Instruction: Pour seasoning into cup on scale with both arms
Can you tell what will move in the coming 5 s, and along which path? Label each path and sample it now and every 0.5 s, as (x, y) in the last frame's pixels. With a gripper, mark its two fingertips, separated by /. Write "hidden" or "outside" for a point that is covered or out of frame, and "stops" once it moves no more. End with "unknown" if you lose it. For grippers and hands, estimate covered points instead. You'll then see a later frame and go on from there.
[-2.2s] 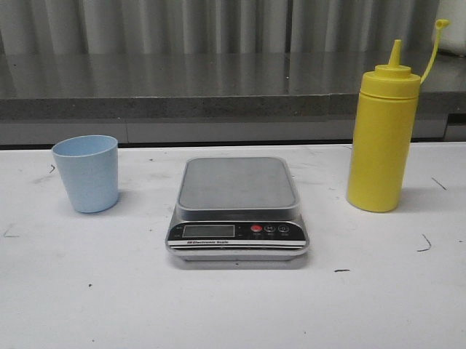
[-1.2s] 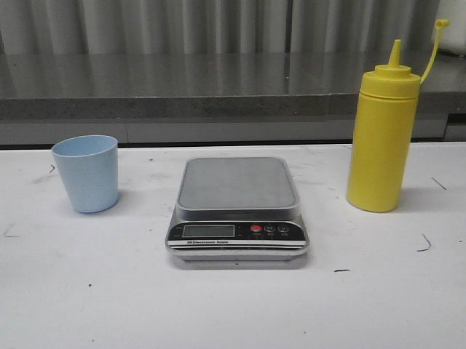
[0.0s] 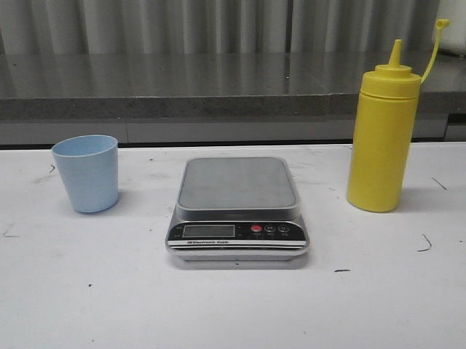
light blue cup: (87, 173) (87, 173) (87, 173) (87, 173) (87, 173) (87, 173) (110, 150) (185, 86) (230, 102) (232, 132) (231, 136)
robot's left gripper: outside outside outside outside/(5, 100) (27, 140)/(75, 143) (53, 167)/(82, 168) (74, 153)/(75, 153) (170, 73)/(171, 73) (212, 103)/(213, 103) (213, 123)/(214, 124) (214, 133)/(216, 134)

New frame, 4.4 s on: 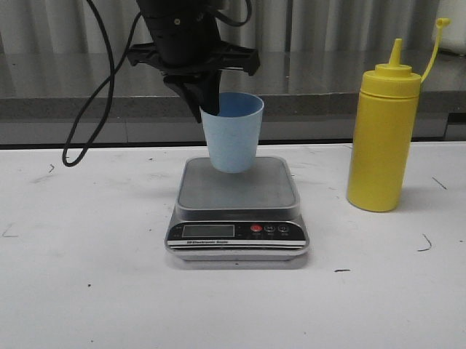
light blue cup: (232, 132) (231, 135) (230, 139) stops
robot's left gripper: (213, 123)/(214, 123) (214, 132)/(215, 132) (201, 128)/(229, 131) outside outside outside outside stops
robot's right gripper: outside outside outside outside outside outside outside outside (406, 119)/outside (372, 173)/(426, 166) (343, 149)/(391, 145)

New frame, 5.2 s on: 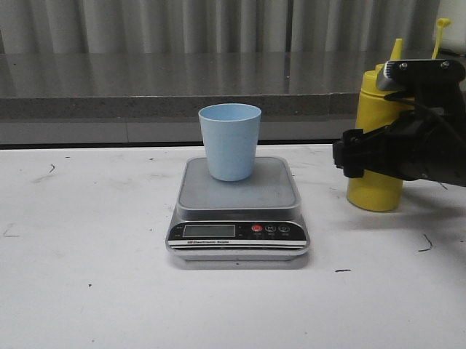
yellow squeeze bottle: (382, 135) (383, 130) (378, 71) (365, 49) (341, 62) (347, 46) (342, 42) (396, 40) (435, 62) (426, 104) (406, 126)
robot's right gripper: (334, 148)/(379, 145) (338, 153)/(374, 150) (356, 93)/(391, 75) (339, 86)/(354, 57) (347, 84)/(337, 48) (360, 58)/(343, 22) (351, 60)/(341, 22) (369, 69)/(398, 40) (404, 95)/(445, 83) (360, 132)/(393, 123) (358, 151)/(390, 145)

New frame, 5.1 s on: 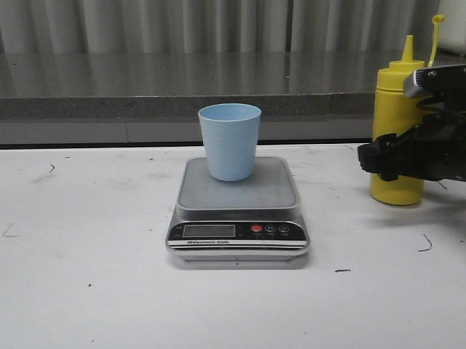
robot's right gripper: (357, 151)/(390, 145) (362, 152)/(406, 147) (409, 152)/(465, 148) outside outside outside outside outside outside outside outside

